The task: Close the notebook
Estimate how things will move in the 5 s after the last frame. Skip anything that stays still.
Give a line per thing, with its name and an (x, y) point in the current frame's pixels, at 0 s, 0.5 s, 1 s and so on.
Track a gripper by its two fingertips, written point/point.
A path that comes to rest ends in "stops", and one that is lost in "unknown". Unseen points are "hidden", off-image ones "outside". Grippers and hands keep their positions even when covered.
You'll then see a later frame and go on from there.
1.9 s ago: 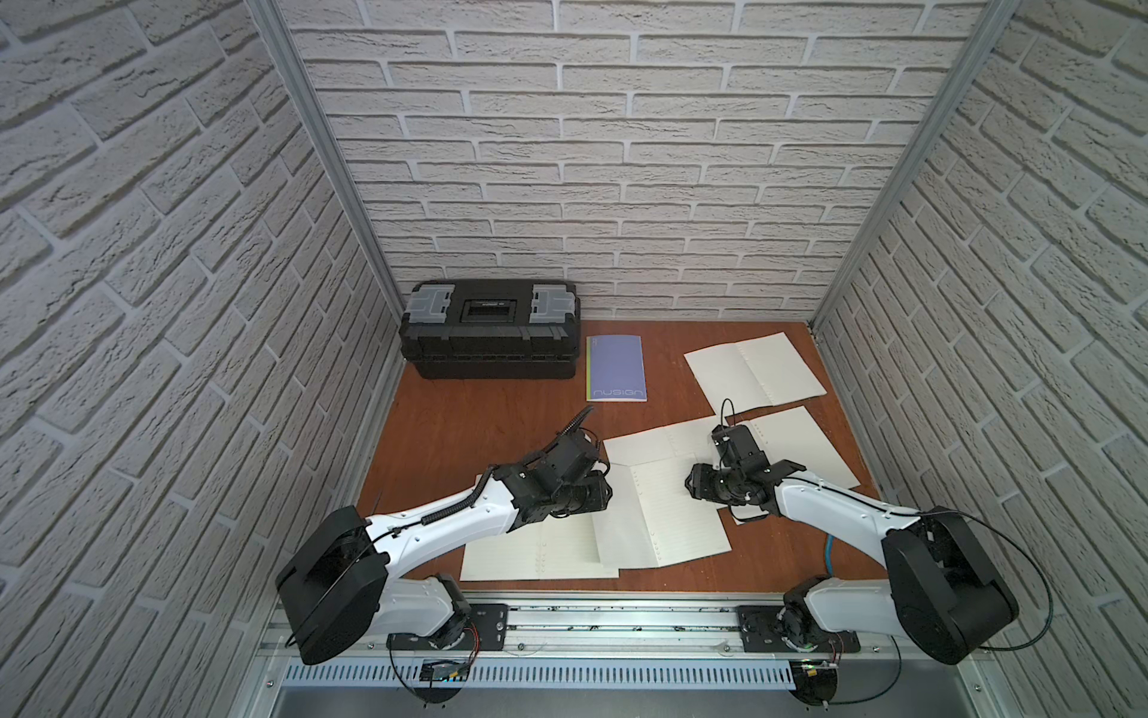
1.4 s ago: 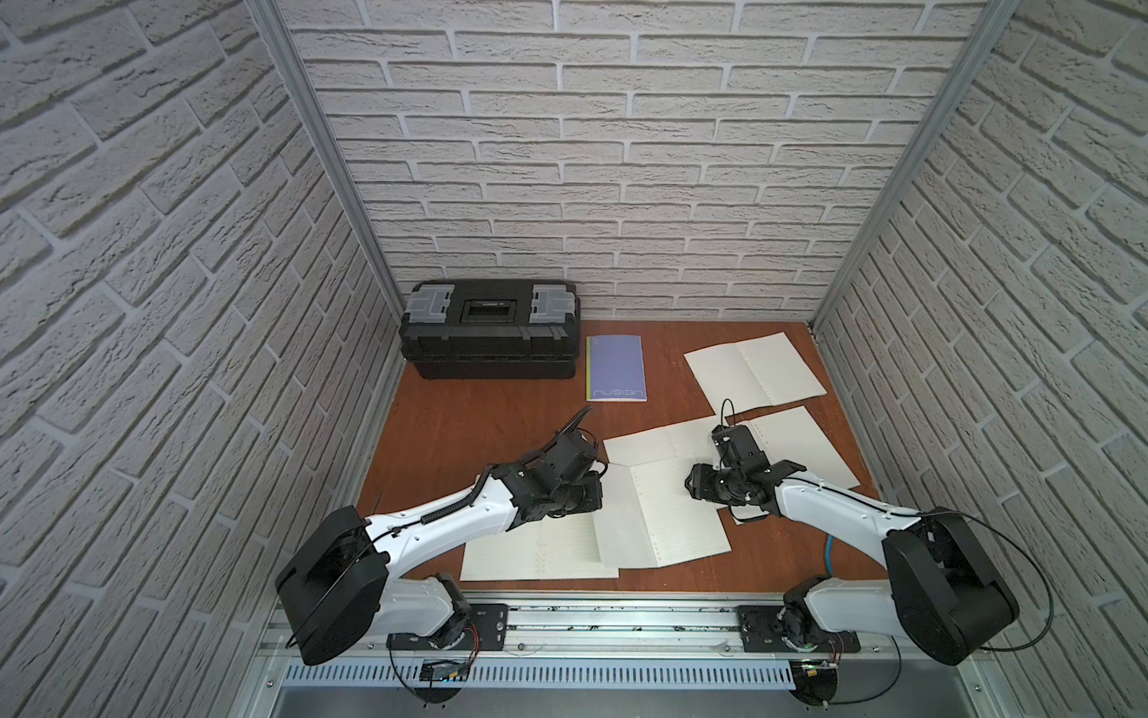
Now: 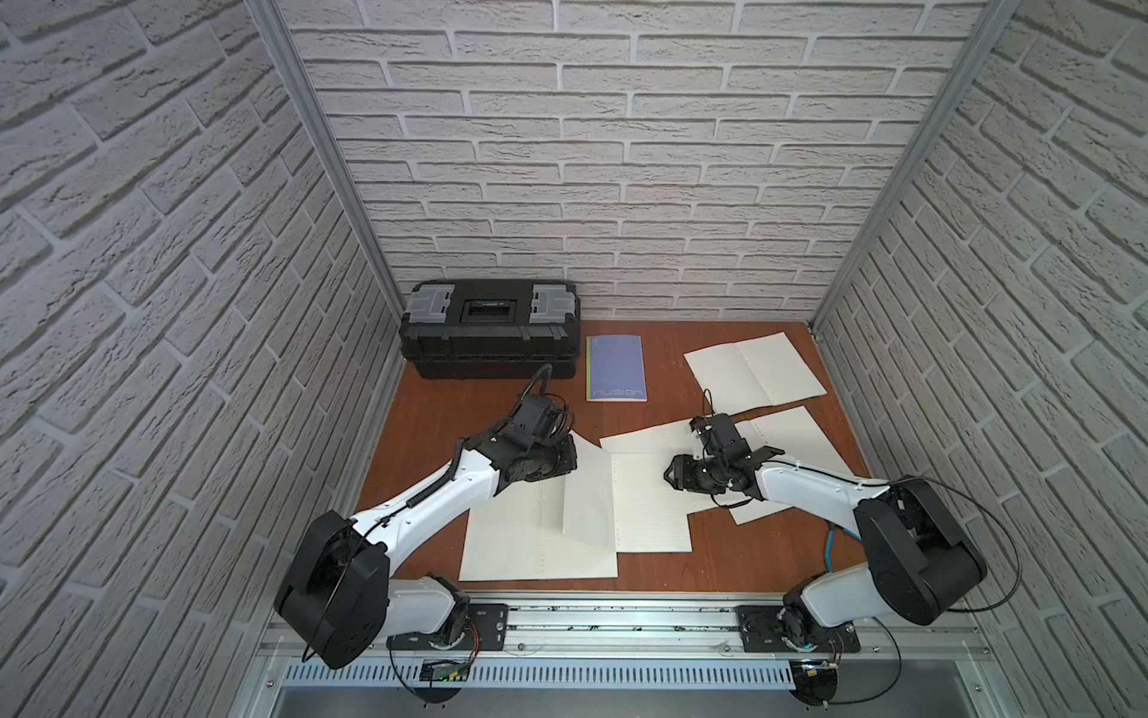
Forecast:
green-covered notebook: (624, 495) (628, 495) (639, 494) (645, 492) stops
robot's left gripper: (571, 460)/(574, 459) (578, 460)/(588, 457) (601, 462)/(613, 461) (624, 456)/(640, 457) (637, 462)/(654, 464) (635, 464)/(657, 467) (616, 474)/(637, 475) (608, 484)/(630, 485) (609, 494)/(631, 494) stops
robot's right gripper: (665, 477)/(683, 480) (661, 477)/(680, 480) (662, 477)/(680, 481) (681, 466)/(704, 470) (699, 464)/(726, 469) (701, 467)/(728, 472) (688, 485)/(709, 488) (678, 501)/(693, 503) (676, 510)/(689, 512) stops

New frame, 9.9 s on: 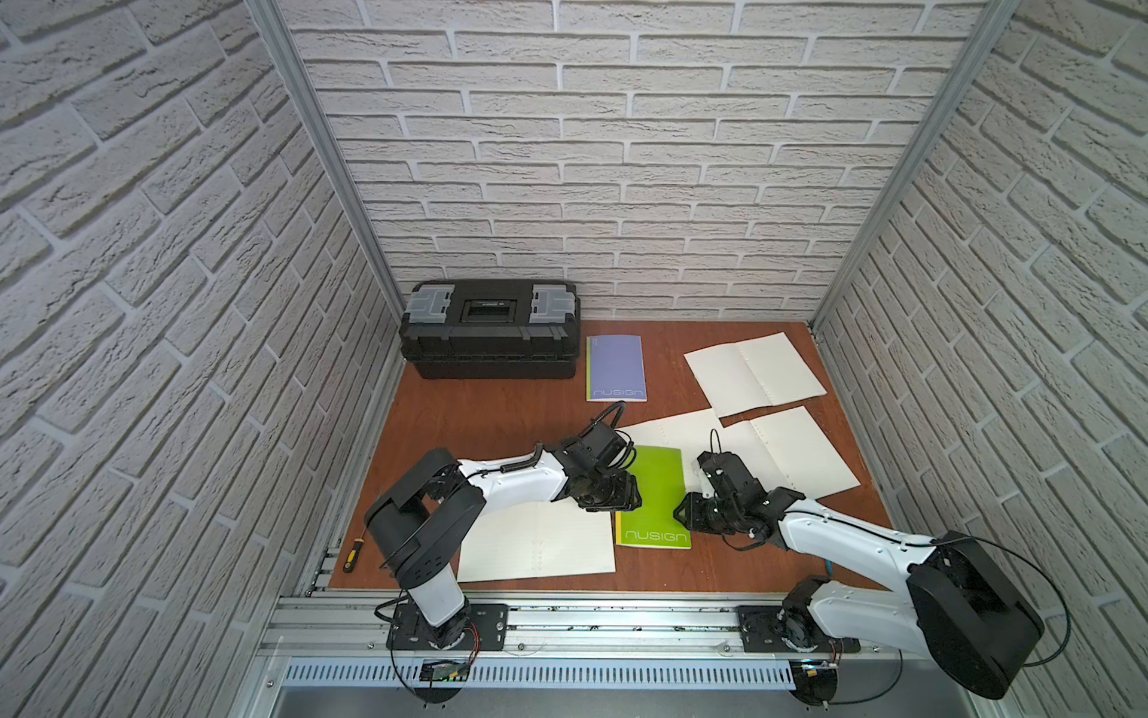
green-covered notebook: (653, 495) (653, 492) (654, 488) (655, 485) (656, 483) (633, 470) (570, 440) (535, 429) (508, 424) (483, 422) (469, 427)
robot's left gripper: (617, 507)/(641, 508) (620, 497)/(643, 495) (625, 491)/(647, 487) (633, 492)/(649, 489) (636, 491)/(638, 491) (618, 477)/(619, 477) (558, 446)/(559, 445) (528, 433)/(529, 432) (493, 432)/(494, 431) (465, 430)/(466, 428) (448, 434)/(449, 433)
robot's right gripper: (674, 517)/(685, 519) (673, 515)/(684, 517) (673, 515)/(684, 517) (670, 514)/(680, 516) (671, 516)/(682, 518) (674, 504)/(686, 505) (674, 501)/(685, 502) (656, 476)/(668, 477) (632, 448)/(642, 448) stops

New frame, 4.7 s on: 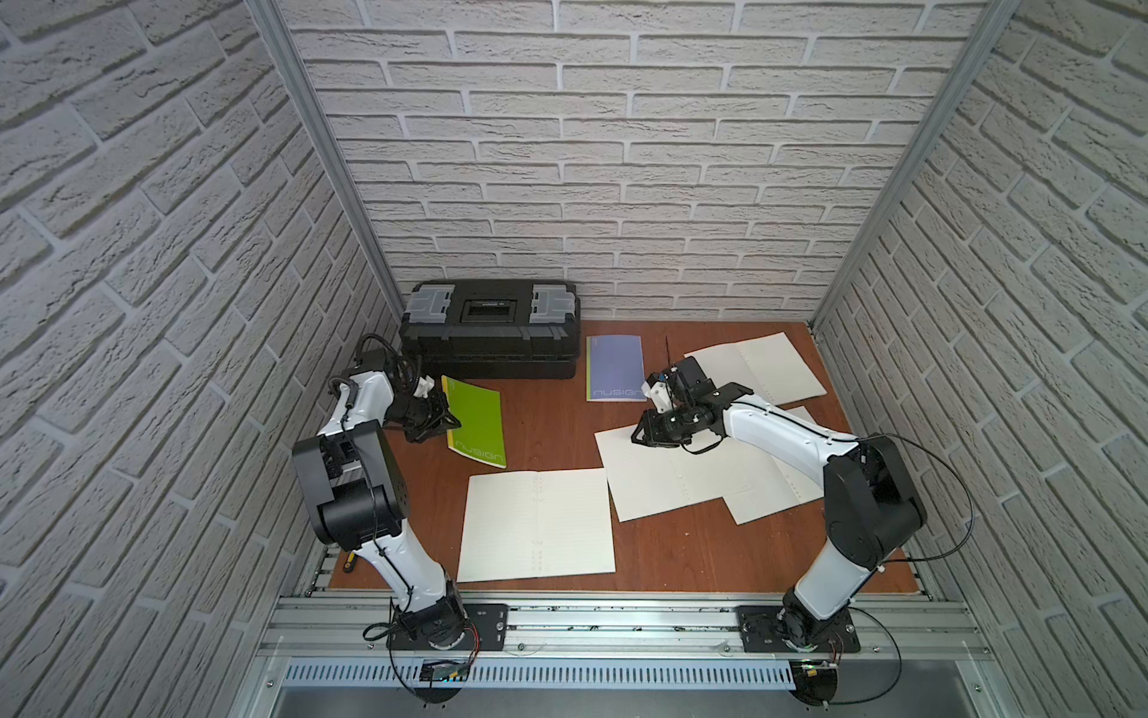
robot's left gripper: (458, 426)/(459, 425) (445, 437)/(447, 436) (435, 437)/(443, 433) (414, 439)/(425, 433) (429, 425)/(441, 420) (508, 452)/(520, 451) (560, 481)/(571, 483) (569, 489)/(579, 491) (580, 483)/(590, 484) (582, 475)/(594, 476) (534, 491)/(552, 490)
robot's right gripper: (634, 439)/(643, 439) (634, 440)/(643, 440) (637, 447)/(646, 448) (638, 447)/(647, 448) (639, 457)/(648, 458) (651, 470)/(662, 470) (660, 473)/(670, 474) (658, 469)/(668, 469) (662, 464)/(671, 464) (656, 464)/(669, 464) (634, 482)/(647, 481)

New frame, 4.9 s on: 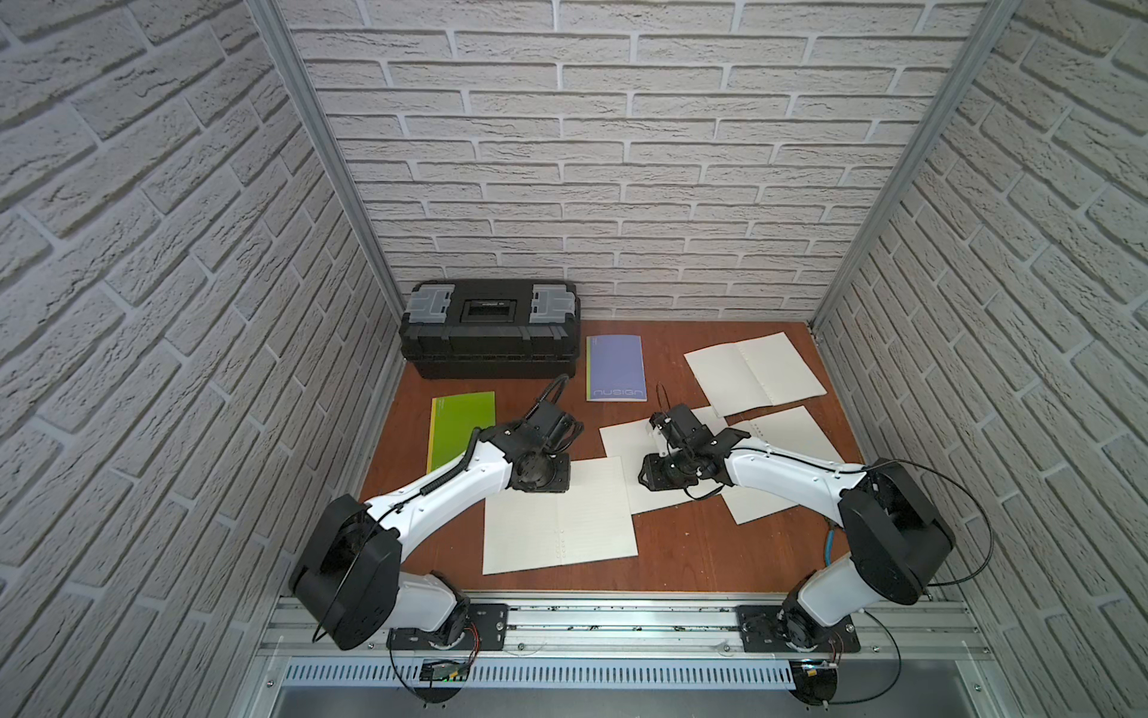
robot's left gripper: (548, 481)/(563, 481) (489, 527)/(510, 519) (472, 551)/(495, 540) (477, 558)/(500, 547) (479, 562)/(502, 551) (484, 558)/(507, 548) (492, 555)/(514, 545) (510, 545)/(530, 536) (482, 539)/(514, 526) (466, 517)/(499, 502) (471, 517)/(504, 503)
robot's right gripper: (640, 480)/(653, 479) (623, 496)/(636, 494) (619, 502)/(633, 499) (621, 503)/(634, 501) (625, 508)/(639, 506) (618, 511)/(631, 508) stops

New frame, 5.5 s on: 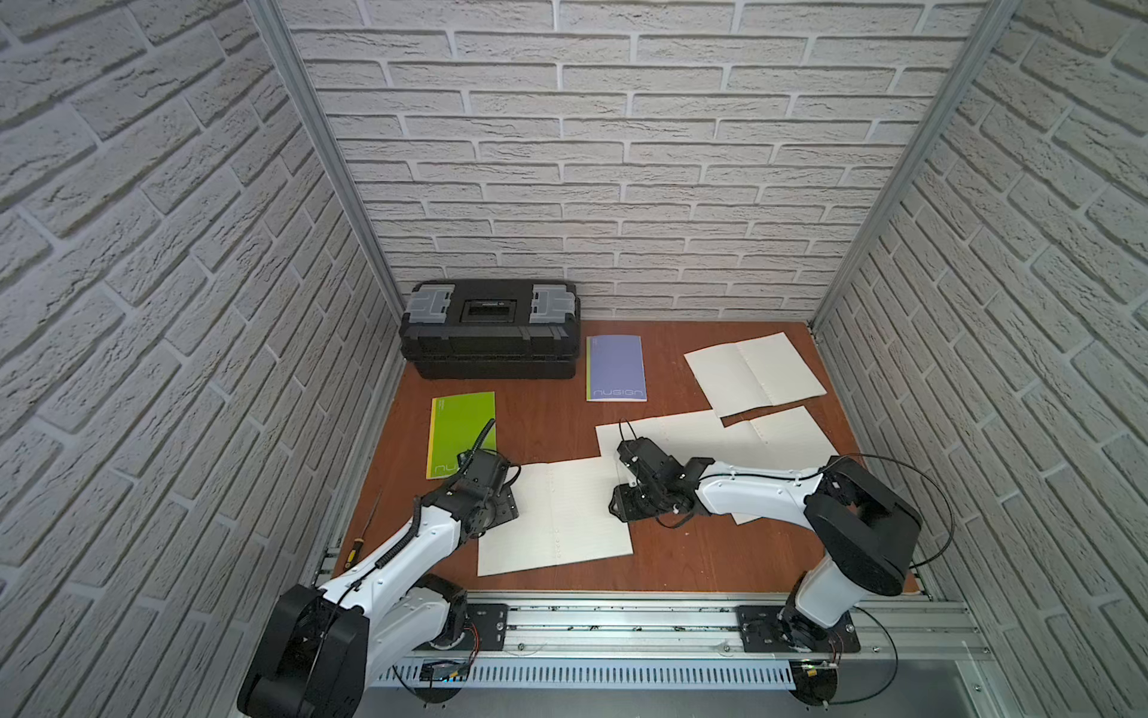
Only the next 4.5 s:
robot's left gripper: (473, 518)/(506, 505) (474, 519)/(506, 506) (481, 515)/(513, 500) (486, 513)/(517, 498) (503, 511)/(532, 497) (518, 508)/(546, 496) (533, 506)/(561, 496) (548, 493)/(576, 486) (568, 487)/(594, 482) (577, 480)/(603, 478)
robot's right gripper: (610, 511)/(623, 509) (610, 510)/(623, 508) (610, 510)/(623, 508) (610, 510)/(623, 508) (610, 510)/(623, 508) (609, 511)/(623, 509) (611, 513)/(625, 510) (615, 508)/(629, 505) (630, 491)/(646, 489) (637, 488)/(654, 486)

